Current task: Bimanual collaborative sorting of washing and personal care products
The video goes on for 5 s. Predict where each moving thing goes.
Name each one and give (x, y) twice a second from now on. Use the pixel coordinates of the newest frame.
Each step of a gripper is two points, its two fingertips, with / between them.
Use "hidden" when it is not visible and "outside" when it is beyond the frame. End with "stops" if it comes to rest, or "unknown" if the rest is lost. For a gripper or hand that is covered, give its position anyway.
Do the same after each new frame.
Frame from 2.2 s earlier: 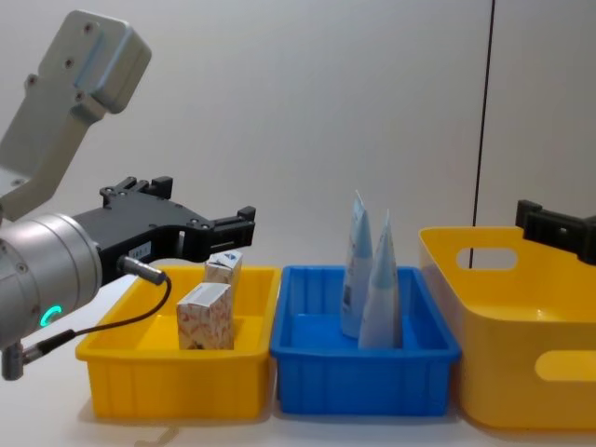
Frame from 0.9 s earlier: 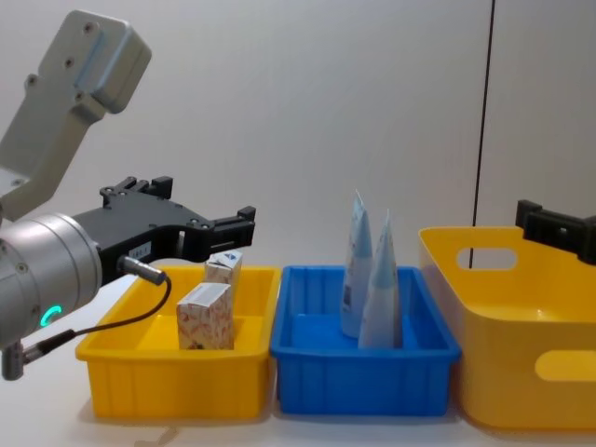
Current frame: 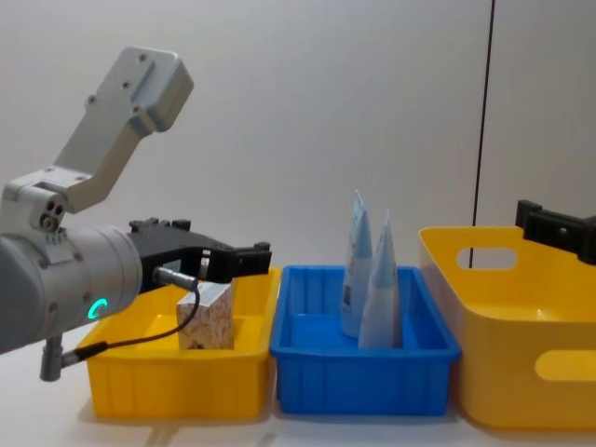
red floral tissue pack: (206, 330) (206, 330) (206, 330) (206, 330) (206, 330) (206, 330) (206, 330) (205, 330) (200, 329) (192, 323) (187, 296)
left gripper: (266, 255)/(185, 229) (245, 285)/(165, 259) (225, 305)/(147, 279) (216, 302)/(140, 283) (215, 302)/(140, 288) (221, 301)/(148, 290) (227, 303)/(157, 292) (230, 305)/(168, 294) (220, 301)/(178, 293) (208, 294)/(178, 288) (204, 263)/(173, 254)

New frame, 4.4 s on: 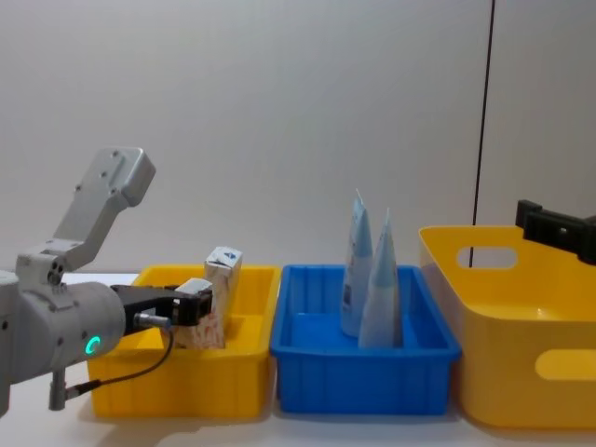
red floral tissue pack: (193, 329) (188, 302) (187, 263) (198, 177) (216, 124) (232, 94) (243, 81) (255, 77) (266, 90) (273, 98) (273, 99)
left gripper: (209, 300)/(179, 294) (204, 269)/(174, 261) (204, 227)/(173, 215) (219, 141)/(190, 124) (240, 86)/(215, 62) (255, 51)/(236, 21) (262, 31)/(247, 3) (271, 20)/(261, 0) (279, 31)/(274, 5) (284, 38)/(282, 9) (285, 41)/(283, 12)
right gripper: (520, 213)/(594, 205) (520, 213)/(594, 205) (520, 213)/(594, 205) (520, 213)/(594, 205) (520, 213)/(594, 205) (520, 213)/(594, 205) (510, 211)/(594, 202) (482, 202)/(556, 190) (454, 179)/(513, 168) (428, 160)/(477, 147) (404, 145)/(449, 130)

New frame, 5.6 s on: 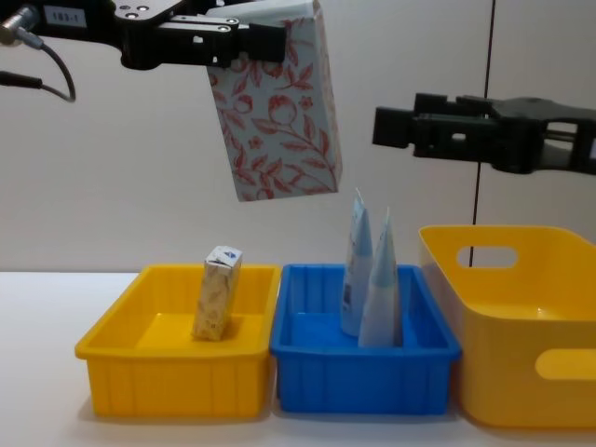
red floral tissue pack: (274, 102) (274, 102) (274, 102) (274, 102) (274, 101) (271, 100) (284, 90) (302, 78) (343, 104) (405, 100) (486, 80)
left gripper: (285, 44)/(284, 15) (285, 44)/(284, 15) (285, 44)/(284, 15) (285, 44)/(284, 15) (285, 44)/(284, 15) (287, 43)/(292, 8) (282, 50)/(294, 5) (277, 59)/(294, 4) stops
right gripper: (375, 127)/(415, 108) (343, 134)/(384, 107) (310, 142)/(353, 107) (281, 149)/(330, 109) (259, 155)/(320, 115) (254, 146)/(290, 117) (267, 136)/(297, 109) (283, 125)/(314, 100) (325, 152)/(354, 124) (384, 144)/(411, 120) (460, 119)/(488, 103)

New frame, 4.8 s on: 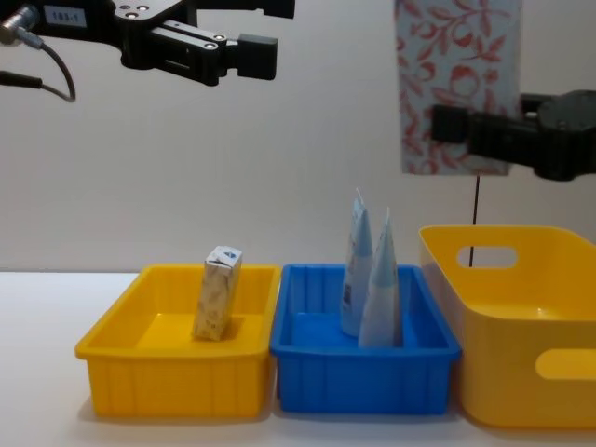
red floral tissue pack: (457, 81) (529, 78) (573, 104) (594, 142) (592, 172) (592, 199) (550, 177) (542, 169) (531, 178) (520, 188) (511, 216)
right gripper: (432, 123)/(460, 104) (501, 114)/(531, 101) (548, 136)/(579, 126) (584, 168)/(594, 160) outside (583, 222)/(594, 215) (534, 198)/(563, 193) (524, 190)/(554, 186) (513, 199)/(542, 196) (502, 209)/(531, 206) (490, 215)/(529, 213)

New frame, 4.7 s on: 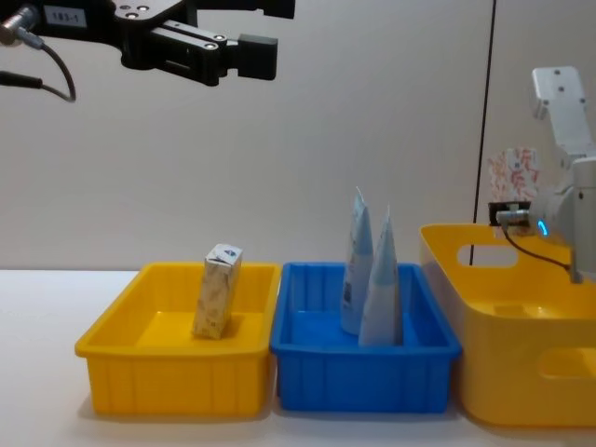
red floral tissue pack: (515, 192) (509, 233) (503, 274) (504, 275) (506, 276) (507, 277) (507, 277) (507, 277) (507, 277) hidden hidden
right gripper: (497, 212)/(526, 210) (485, 217)/(530, 215) (473, 221)/(535, 219) (487, 196)/(552, 195) (501, 171)/(569, 172) (514, 155)/(585, 156) (521, 172)/(594, 173) (490, 206)/(576, 207) (461, 241)/(567, 237) (438, 242)/(543, 235) (414, 243)/(519, 233)

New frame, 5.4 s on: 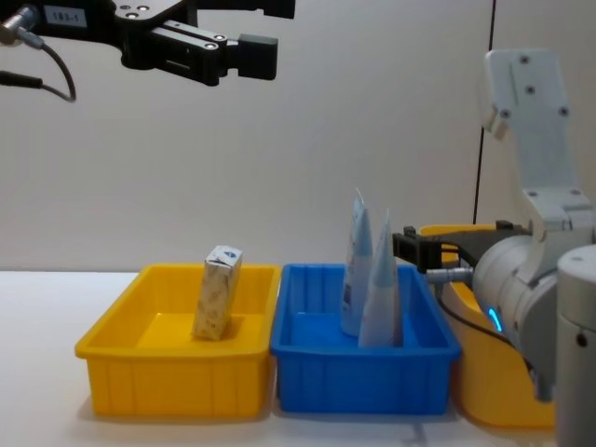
light blue refill pouch: (382, 296) (382, 296) (382, 296) (382, 296) (382, 296) (382, 296) (382, 296) (382, 296) (390, 295) (406, 283) (413, 267)
right gripper: (396, 244)/(500, 232) (386, 245)/(483, 227) (385, 250)/(477, 229) (383, 254)/(472, 232) (373, 258)/(461, 237) (363, 262)/(449, 242) (356, 258)/(439, 239) (357, 253)/(426, 237) (369, 253)/(406, 240) (384, 240)/(403, 229) (395, 219)/(416, 210)

